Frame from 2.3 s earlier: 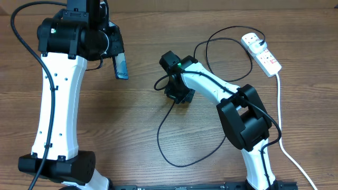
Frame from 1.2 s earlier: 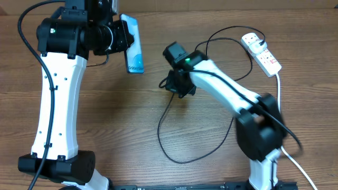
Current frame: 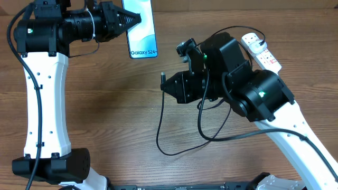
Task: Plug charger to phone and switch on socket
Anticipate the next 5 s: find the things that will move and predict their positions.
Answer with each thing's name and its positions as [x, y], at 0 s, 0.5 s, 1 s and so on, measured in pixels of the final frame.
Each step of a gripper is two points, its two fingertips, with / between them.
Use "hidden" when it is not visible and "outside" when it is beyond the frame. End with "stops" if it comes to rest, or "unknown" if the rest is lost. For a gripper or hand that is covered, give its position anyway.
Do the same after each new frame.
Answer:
blue-screen Galaxy smartphone: [140, 26] [147, 31] [150, 35] [153, 37] [155, 38] stops
robot's left gripper: [138, 19]/[138, 19] [146, 25]/[146, 25] [150, 30]/[150, 30] [153, 33]/[154, 33] stops
robot's right gripper: [164, 88]/[164, 88] [156, 92]/[156, 92] [157, 86]/[157, 86] [155, 88]/[155, 88] [155, 89]/[155, 89] [157, 88]/[157, 88] [157, 87]/[157, 87] stops

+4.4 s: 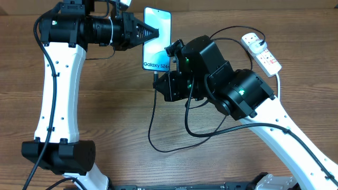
blue-screen Galaxy smartphone: [157, 40] [156, 39] [155, 38] [155, 39] [154, 40] [153, 40] [151, 39] [151, 40] [149, 40] [150, 44] [153, 54]
robot's left gripper: [157, 34]/[157, 34] [157, 34]/[157, 34] [155, 33]/[155, 33] [155, 35]/[155, 35] [153, 32]/[153, 32] [152, 32]/[152, 32] [151, 34]/[151, 34] [151, 35]/[151, 35] [150, 36]/[150, 36] [150, 38]/[150, 38] [148, 41]/[148, 41]
robot's right gripper: [157, 86]/[157, 86] [156, 85]/[156, 85] [155, 84]/[155, 84] [152, 86]/[152, 86] [155, 85]/[155, 85] [154, 83]/[154, 83] [153, 83]/[153, 83] [153, 83]/[153, 83] [152, 83]/[152, 83] [146, 81]/[156, 79] [176, 63]/[192, 66]

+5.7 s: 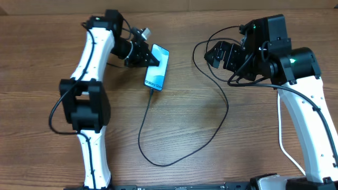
blue-screen Galaxy smartphone: [157, 68] [160, 75] [159, 74] [159, 77] stops
robot's left gripper: [157, 63]/[157, 63] [161, 71]/[161, 71] [160, 71]/[160, 71] [159, 74]/[161, 74] [154, 75]/[160, 74] [141, 74]/[155, 73] [117, 49]/[142, 47] [103, 65]/[136, 65] [95, 101]/[129, 102] [101, 102]/[133, 101] [108, 99]/[138, 98]
robot's right gripper: [207, 57]/[231, 66] [205, 58]/[229, 67] [205, 58]/[228, 68] [205, 58]/[228, 68] [205, 60]/[229, 69] [209, 63]/[234, 72] [216, 58]/[241, 68] [236, 54]/[260, 67] [243, 48]/[268, 62] [277, 36]/[300, 51] [288, 27]/[311, 42]

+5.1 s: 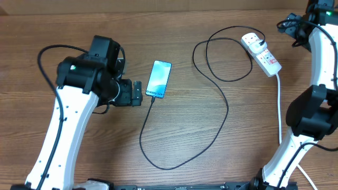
robot's left gripper: [111, 101]/[140, 100] [99, 95]/[132, 94] [73, 101]/[111, 98] stops
robot's right gripper: [286, 30]/[309, 44] [277, 47]/[297, 60] [273, 47]/[291, 61] [270, 50]/[288, 64] [269, 50]/[286, 65] [268, 52]/[286, 66] [271, 49]/[288, 65] [269, 50]/[286, 66] stops

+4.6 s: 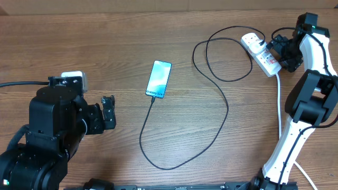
robot's right gripper: [268, 51]/[284, 67] [267, 51]/[283, 67] [264, 53]/[281, 69] [273, 44]/[291, 61] [290, 42]/[311, 63] [286, 64]/[316, 85] [283, 120]/[314, 138] [282, 122]/[313, 140] [286, 113]/[316, 131] stops

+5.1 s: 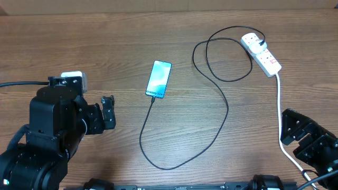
robot's right gripper: [286, 113]/[316, 131] [286, 114]/[316, 132] [286, 114]/[316, 132] [281, 116]/[311, 131] [275, 126]/[305, 135] [265, 126]/[295, 129] [250, 116]/[279, 114] [242, 106]/[270, 103] [236, 107]/[264, 101] [233, 110]/[261, 103] [236, 109]/[264, 104]

